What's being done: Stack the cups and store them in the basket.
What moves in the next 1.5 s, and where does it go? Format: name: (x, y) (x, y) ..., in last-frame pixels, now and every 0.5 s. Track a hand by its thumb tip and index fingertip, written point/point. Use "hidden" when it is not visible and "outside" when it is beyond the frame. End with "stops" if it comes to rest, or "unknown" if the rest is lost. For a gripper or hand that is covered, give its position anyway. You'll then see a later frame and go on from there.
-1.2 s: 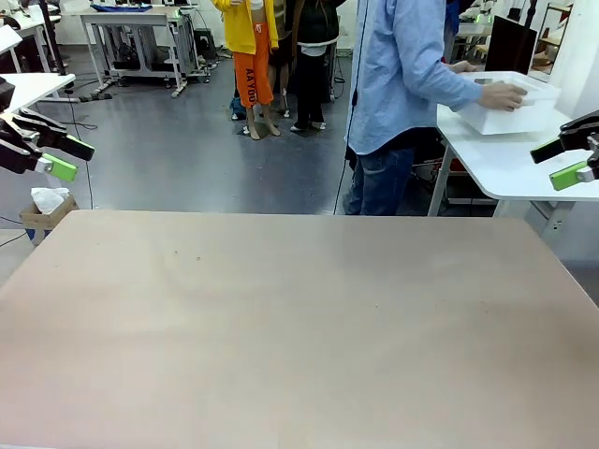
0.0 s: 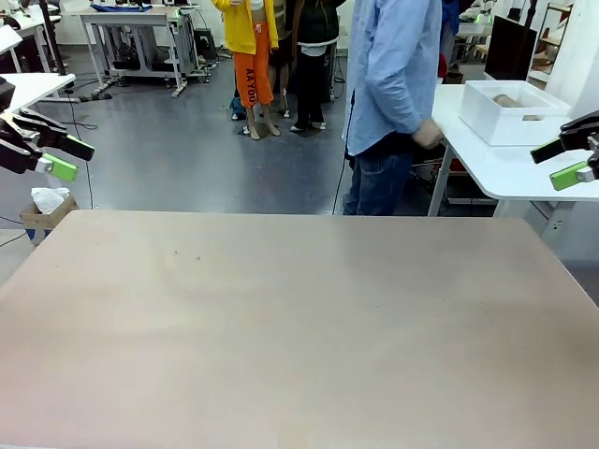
hand on the right: (443, 137)/(438, 144) (404, 162)/(401, 171) (382, 170)/(379, 178) (384, 175)/(380, 183)

